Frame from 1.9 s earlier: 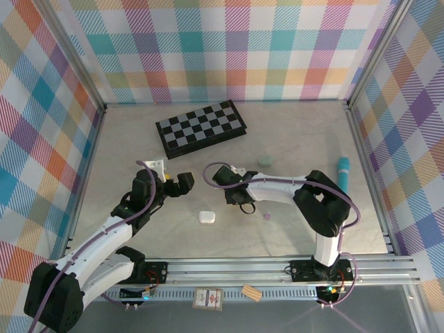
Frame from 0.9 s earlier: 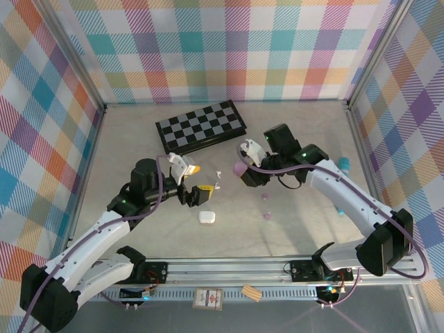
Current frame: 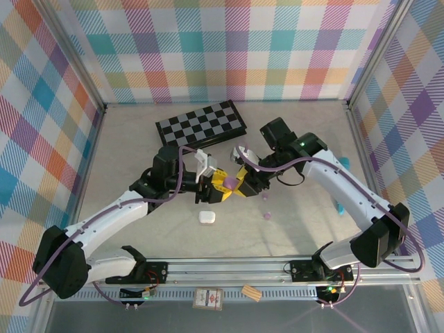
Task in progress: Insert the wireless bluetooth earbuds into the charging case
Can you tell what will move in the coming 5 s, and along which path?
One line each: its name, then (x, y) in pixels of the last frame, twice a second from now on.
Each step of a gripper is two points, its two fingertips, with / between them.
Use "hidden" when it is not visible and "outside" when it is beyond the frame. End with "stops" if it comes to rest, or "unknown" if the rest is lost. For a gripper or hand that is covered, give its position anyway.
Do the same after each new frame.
robot's right gripper: (236, 191)/(237, 183) (237, 192)/(237, 185) (239, 188)/(240, 179) (241, 178)/(247, 162) (242, 173)/(251, 156) (241, 186)/(246, 164) (237, 184)/(243, 163) (237, 185)/(244, 162) (235, 187)/(241, 164) (239, 182)/(246, 161) (240, 174)/(246, 158)

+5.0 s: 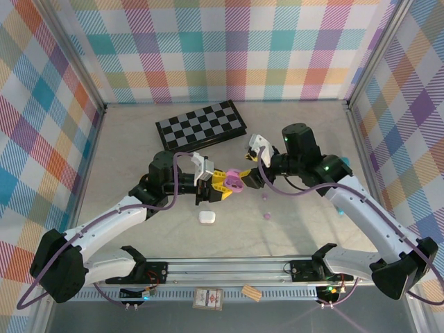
robot's left gripper: (231, 183)/(231, 190) (231, 183)/(231, 190) (231, 182)/(231, 190) (231, 171)/(233, 190) (232, 170)/(234, 189) (233, 175)/(234, 186) stops
robot's right gripper: (240, 174)/(246, 158) (238, 175)/(243, 161) (238, 175)/(238, 173) (238, 171)/(239, 170) (238, 169)/(238, 168) (237, 169)/(237, 168) (236, 170)/(236, 168) (234, 171)/(234, 169) (233, 169)/(234, 168) (232, 173)/(235, 163) (249, 166)/(259, 149)

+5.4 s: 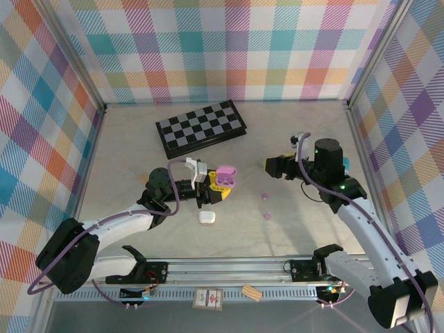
robot's right gripper: (264, 161)/(278, 158) (260, 182)/(272, 184) (257, 189)/(267, 191) (258, 194)/(266, 195) (259, 195)/(265, 196) (258, 196)/(263, 197) (259, 195)/(263, 196) (268, 194)/(272, 195) (277, 193)/(281, 194) (276, 191)/(279, 192) (273, 188)/(276, 189)

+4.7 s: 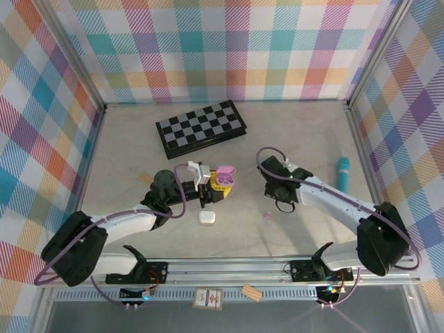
purple charging case: (225, 176) (229, 174) (235, 175) (236, 176) hidden hidden (239, 173) (239, 172) (237, 171) (232, 176) (232, 176)
robot's left gripper: (228, 179)/(230, 187) (230, 176)/(234, 184) (237, 177)/(241, 185) (240, 178)/(243, 186) (240, 177)/(244, 185) (241, 176)/(245, 183) (241, 174)/(245, 182) (241, 174)/(245, 181) (240, 172)/(243, 180) (235, 176)/(237, 185) (234, 176)/(237, 185)
robot's right gripper: (275, 190)/(279, 192) (266, 184)/(270, 185) (249, 176)/(253, 177) (238, 175)/(242, 176) (235, 176)/(240, 176) (232, 174)/(241, 175) (235, 174)/(243, 175) (233, 173)/(242, 174) (242, 176)/(252, 176) (268, 186)/(278, 189) (266, 211)/(276, 215)

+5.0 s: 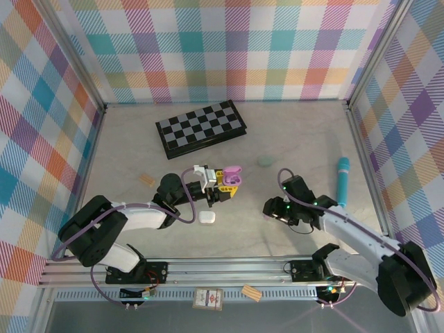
purple charging case: (232, 176) (222, 171) (211, 166) (199, 161) (187, 156) (182, 154) (183, 155) (193, 161) (206, 168) (216, 174) (224, 179)
purple earbud: (228, 180) (218, 176) (208, 171) (197, 166) (185, 161) (180, 159) (181, 160) (191, 165) (203, 172) (213, 178) (220, 182)
purple earbud: (267, 216) hidden hidden hidden hidden hidden hidden hidden hidden hidden (227, 181)
robot's left gripper: (234, 176)/(237, 185) (234, 177)/(236, 186) (232, 176)/(234, 185) (198, 160)/(203, 167) (185, 155)/(191, 161) (186, 155)/(191, 161) (186, 156)/(192, 162) (195, 162)/(200, 169) (213, 172)/(216, 180) (226, 179)/(227, 188) (228, 181)/(229, 190)
robot's right gripper: (265, 211)/(276, 215) (258, 211)/(269, 215) (257, 214)/(268, 217) (256, 210)/(268, 207) (257, 214)/(265, 208) (262, 214)/(267, 210) (264, 213)/(267, 211) (255, 206)/(259, 204) (250, 188)/(254, 187) (232, 181)/(234, 180) (228, 181)/(231, 180)

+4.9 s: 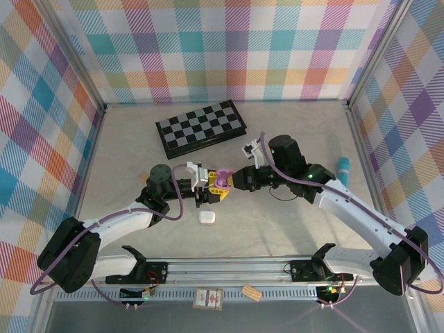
purple charging case: (224, 179) (225, 178) (225, 178) (225, 178) (225, 178) (224, 178) (223, 174) (229, 172) (244, 173) (253, 175) (255, 178)
robot's left gripper: (227, 181)/(229, 190) (228, 180)/(229, 190) (228, 180)/(230, 189) (228, 179)/(230, 189) (229, 180)/(230, 189) (229, 176)/(230, 186) (229, 172)/(230, 181) (228, 168)/(231, 179) (217, 169)/(226, 194) (209, 172)/(221, 195) (208, 172)/(221, 195)
robot's right gripper: (229, 181)/(231, 180) (229, 179)/(232, 179) (229, 182)/(233, 181) (230, 179)/(239, 176) (230, 162)/(242, 161) (231, 172)/(243, 172) (225, 173)/(232, 178) (225, 170)/(226, 172) (245, 162)/(248, 165) (252, 177)/(256, 180) (254, 175)/(262, 180)

